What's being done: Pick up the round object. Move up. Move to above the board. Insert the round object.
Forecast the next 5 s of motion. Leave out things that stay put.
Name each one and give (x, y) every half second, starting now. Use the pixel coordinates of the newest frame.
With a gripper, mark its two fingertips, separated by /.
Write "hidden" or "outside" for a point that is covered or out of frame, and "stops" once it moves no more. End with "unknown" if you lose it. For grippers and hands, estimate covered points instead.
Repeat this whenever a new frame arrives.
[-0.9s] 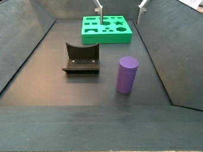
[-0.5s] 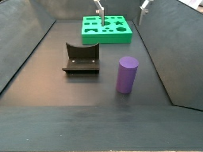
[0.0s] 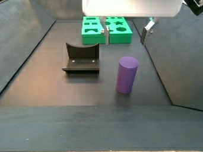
purple cylinder: (127, 75) (127, 75) (127, 75) (130, 75) (132, 75) (134, 72) (136, 63) (136, 47) (136, 28) (136, 14) (136, 8)
gripper: (109, 43)/(140, 43) (113, 53)/(142, 53) (115, 64)/(142, 63) (124, 70)/(136, 69) (126, 71)/(138, 70) (128, 69)/(141, 68) (130, 58)/(144, 58) (129, 43)/(144, 42) (127, 18)/(144, 17) outside outside

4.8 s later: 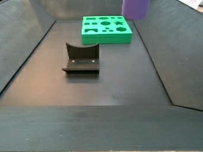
purple cylinder: (136, 8) hidden hidden hidden hidden hidden hidden (106, 5) (104, 7) (104, 10) (106, 13)
gripper: outside outside outside outside outside outside outside outside outside (100, 3)/(108, 3) (102, 8)/(110, 8)

